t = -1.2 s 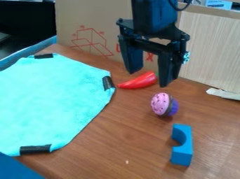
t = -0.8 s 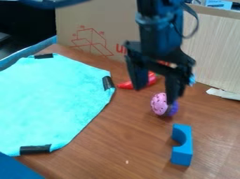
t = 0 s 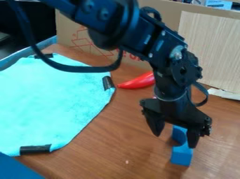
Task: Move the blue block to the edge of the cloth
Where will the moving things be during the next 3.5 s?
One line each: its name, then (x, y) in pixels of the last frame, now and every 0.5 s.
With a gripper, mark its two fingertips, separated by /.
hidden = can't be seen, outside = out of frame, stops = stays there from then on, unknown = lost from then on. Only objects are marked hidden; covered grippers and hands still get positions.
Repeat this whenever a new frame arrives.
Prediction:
blue arch block: (183, 145) (184, 139) (186, 134) (181, 121) (153, 78) (113, 70) (97, 75) (88, 78)
black robot gripper: (157, 135)/(192, 146) (166, 134)/(195, 144) (174, 134)/(198, 141) (176, 125)/(195, 129) (147, 80)/(164, 83) (109, 72)/(123, 75) (93, 78)/(106, 80) (84, 79)/(96, 82)

